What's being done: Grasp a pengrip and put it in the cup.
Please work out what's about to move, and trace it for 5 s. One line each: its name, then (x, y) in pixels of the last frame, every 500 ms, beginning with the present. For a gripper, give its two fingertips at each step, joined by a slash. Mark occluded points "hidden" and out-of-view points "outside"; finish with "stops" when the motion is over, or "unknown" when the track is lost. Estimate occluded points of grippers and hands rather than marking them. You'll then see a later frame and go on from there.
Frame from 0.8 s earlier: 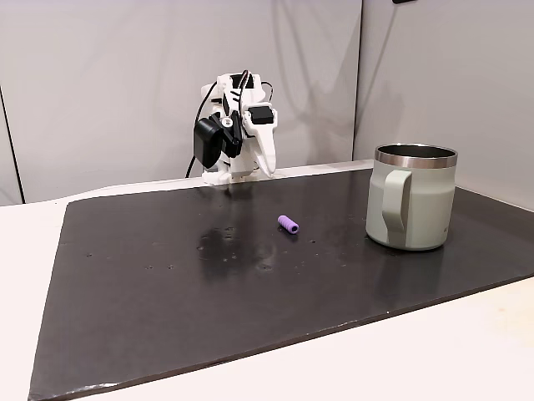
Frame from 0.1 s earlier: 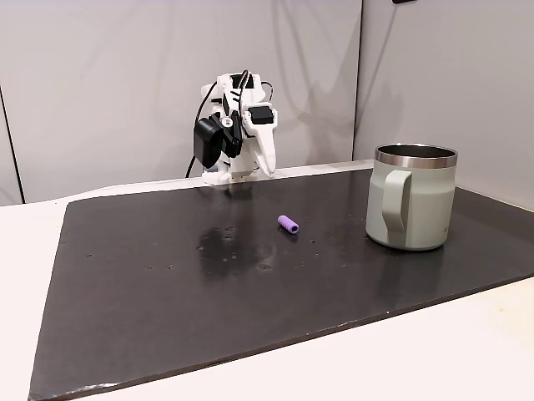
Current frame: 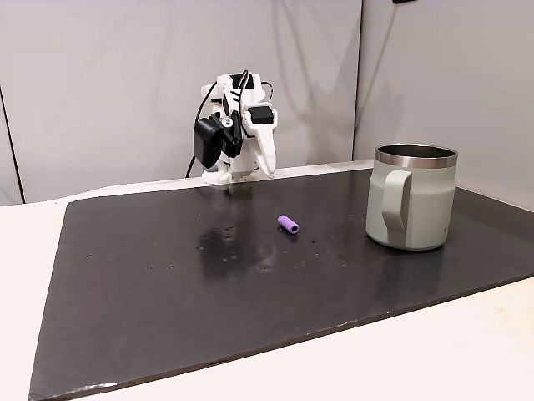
purple pen grip: (288, 224) (288, 224) (288, 224) (288, 224) (288, 224) (288, 224) (288, 224) (287, 224) (284, 226) (290, 191) (297, 157)
white robot gripper: (270, 176)/(273, 172) (266, 167)/(270, 162) (270, 131)/(275, 125) (266, 145)/(274, 142) (259, 172)/(270, 171) (263, 189)/(284, 190) (266, 206)/(297, 209) (270, 219)/(302, 223) (273, 228)/(295, 230) (282, 194)/(300, 196) (290, 161)/(305, 162)

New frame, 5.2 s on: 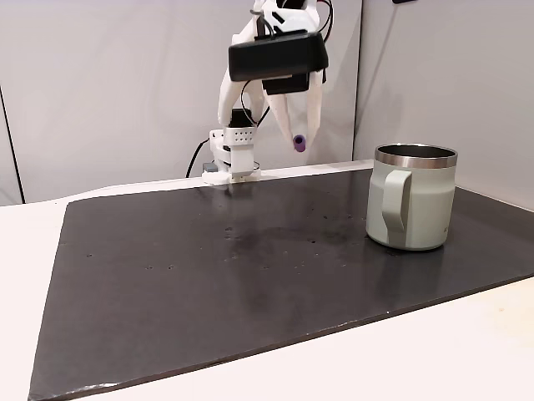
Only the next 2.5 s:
purple pen grip: (300, 143) (337, 136) (375, 128) hidden hidden hidden
white robot gripper: (294, 147)/(307, 148) (332, 141)/(345, 140) (369, 135)/(384, 133) (391, 136)/(412, 128) (402, 141)/(433, 126) (411, 145)/(450, 124)

